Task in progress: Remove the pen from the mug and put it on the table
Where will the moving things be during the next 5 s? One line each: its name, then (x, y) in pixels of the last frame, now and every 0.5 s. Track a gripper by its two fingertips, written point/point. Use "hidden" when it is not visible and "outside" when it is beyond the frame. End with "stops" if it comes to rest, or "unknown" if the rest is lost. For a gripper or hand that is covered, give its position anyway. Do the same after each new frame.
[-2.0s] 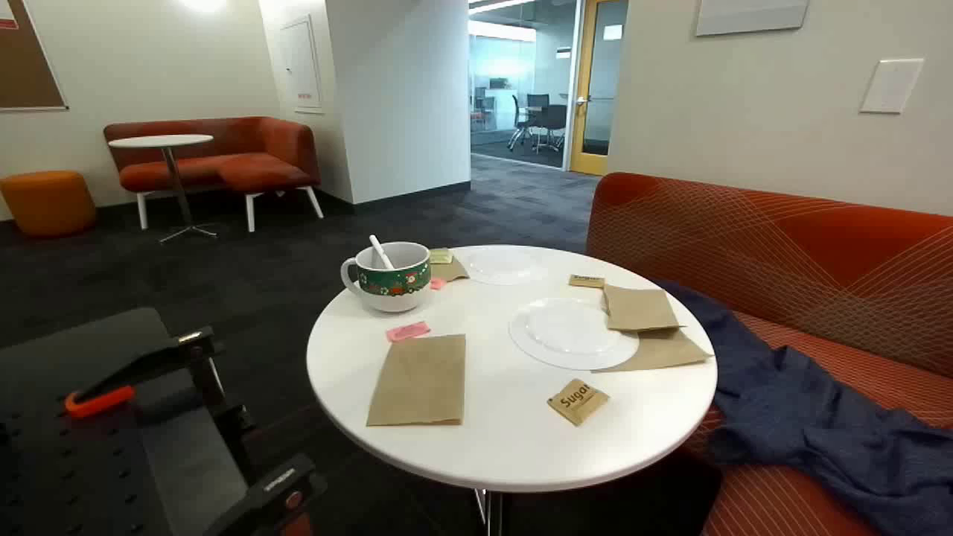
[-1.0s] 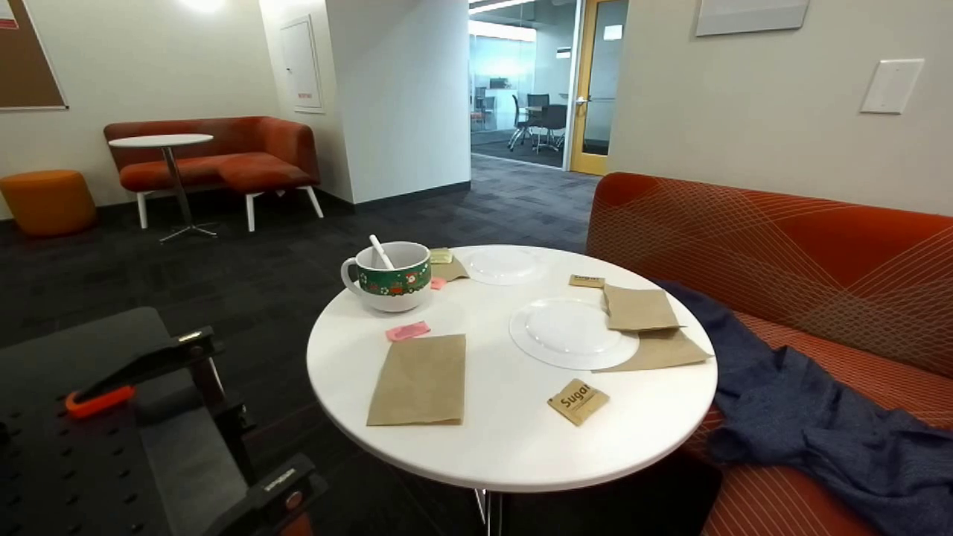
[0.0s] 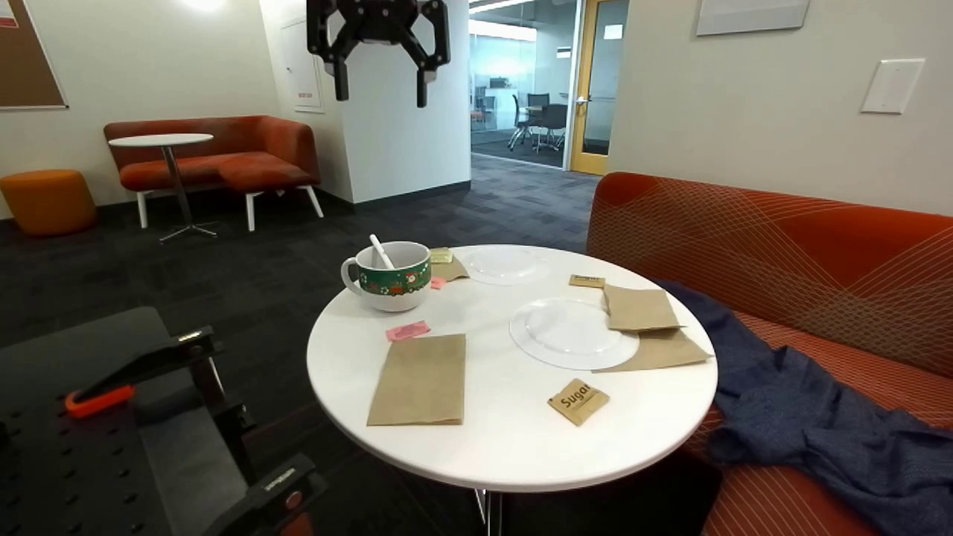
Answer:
gripper: (419, 108)/(347, 102) (387, 146)/(318, 138) (383, 158)/(316, 150) (386, 161)/(319, 156) (391, 178)/(333, 182) (393, 200)/(343, 214) (400, 220)/(363, 235) (402, 230)/(383, 238) (400, 244)/(381, 252) (398, 255)/(380, 263) (390, 263)/(384, 265)

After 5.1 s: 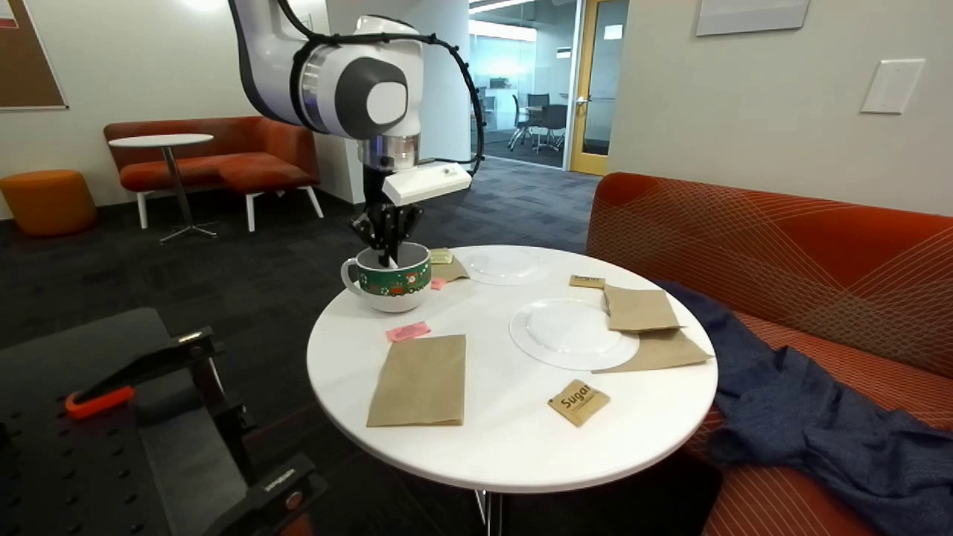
white pen with purple cap: (393, 265) (397, 239) (398, 193) (415, 138) (470, 141) (495, 181) (474, 213) (476, 232) (485, 256) (490, 284) (496, 313)
gripper: (391, 262)/(386, 264) (397, 239)/(392, 241) (375, 183)/(368, 184) (420, 132)/(412, 134) (479, 134)/(471, 135) (506, 176)/(499, 176) (478, 214)/(471, 213) (486, 228)/(480, 228) (495, 251)/(490, 250) (501, 276)/(495, 274) (506, 284)/(485, 279)

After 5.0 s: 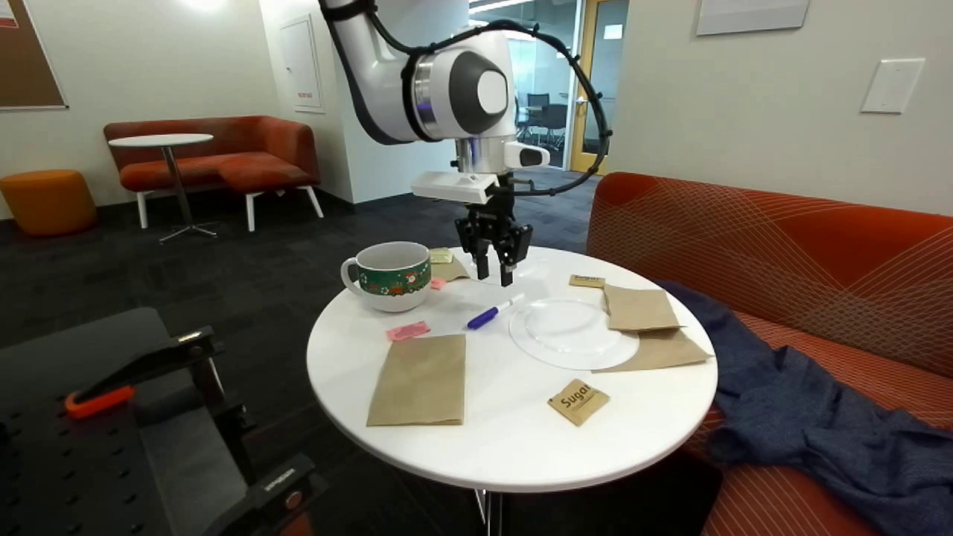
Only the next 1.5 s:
gripper: (506, 284)/(485, 279) (510, 253)/(469, 245) (487, 199)/(443, 196) (464, 143)/(417, 150)

